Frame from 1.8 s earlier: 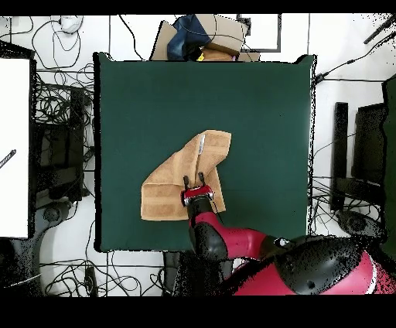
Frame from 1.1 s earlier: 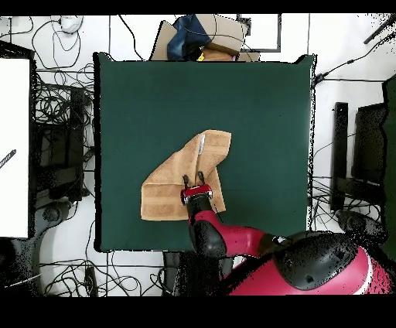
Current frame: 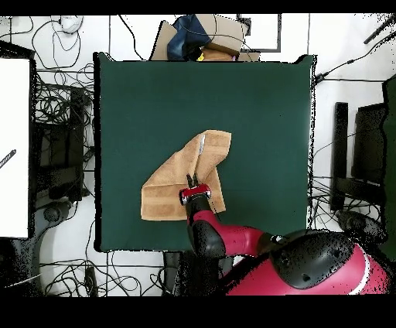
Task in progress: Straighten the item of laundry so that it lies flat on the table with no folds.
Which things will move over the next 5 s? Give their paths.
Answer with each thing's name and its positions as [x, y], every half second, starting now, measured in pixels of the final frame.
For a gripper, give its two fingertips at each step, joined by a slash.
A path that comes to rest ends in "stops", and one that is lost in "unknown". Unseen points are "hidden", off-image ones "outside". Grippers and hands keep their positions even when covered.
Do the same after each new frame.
tan towel: [187, 181] [187, 181] [189, 181] [194, 183] [199, 183] [201, 183] [204, 181] stops
gripper: [189, 175]/[189, 175] [189, 176]/[189, 176] [193, 177]/[193, 177] [206, 177]/[206, 177] [216, 178]/[216, 178] [221, 179]/[221, 179] [221, 173]/[221, 173] [213, 165]/[213, 165] [215, 167]/[215, 167] [217, 169]/[217, 169] [219, 173]/[219, 173]

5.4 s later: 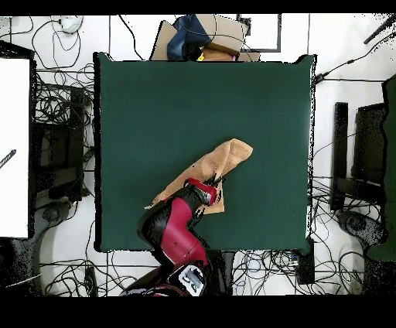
tan towel: [204, 180] [203, 180] [203, 179] [202, 178] [200, 177] [198, 175] [196, 174] [195, 173] [196, 172] [197, 169] [196, 164]
gripper: [218, 177]/[218, 177] [217, 175]/[217, 175] [217, 168]/[217, 168] [214, 164]/[214, 164] [209, 161]/[209, 161] [201, 154]/[201, 154] [195, 148]/[195, 148] [193, 146]/[193, 146] [199, 146]/[199, 146] [200, 144]/[200, 144] [196, 136]/[196, 136]

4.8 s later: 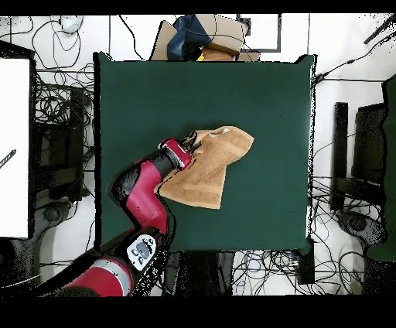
tan towel: [197, 167] [195, 160] [191, 163] [187, 166] [187, 165] [187, 164] [187, 164] [187, 165] [187, 164] stops
gripper: [199, 140]/[199, 140] [191, 135]/[191, 135] [170, 152]/[170, 152] [169, 163]/[169, 163] [173, 158]/[173, 158] [177, 159]/[177, 159] [175, 163]/[175, 163] [171, 157]/[171, 157] [172, 157]/[172, 157] [173, 149]/[173, 149] [173, 143]/[173, 143]

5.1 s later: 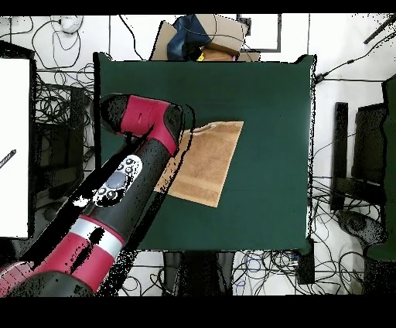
tan towel: [187, 161] [188, 158] [188, 156] [187, 155] [187, 154] [188, 153] [189, 151] [189, 148] [188, 145] [187, 141] [186, 139]
gripper: [173, 140]/[173, 140] [177, 125]/[177, 125] [175, 120]/[175, 120] [171, 116]/[171, 116] [170, 115]/[170, 115] [170, 111]/[170, 111] [172, 104]/[172, 104] [174, 96]/[174, 96] [171, 92]/[171, 92] [165, 90]/[165, 90] [161, 87]/[166, 92]

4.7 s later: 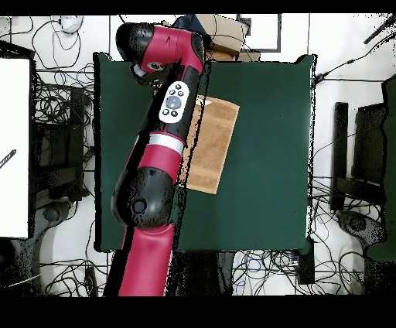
gripper: [164, 90]/[164, 90] [159, 85]/[166, 93] [158, 85]/[165, 92] [152, 86]/[160, 93] [130, 92]/[138, 101] [120, 101]/[132, 109] [164, 103]/[178, 109] [202, 122]/[217, 128] [217, 134]/[233, 140] [208, 136]/[223, 141] [195, 136]/[211, 140]

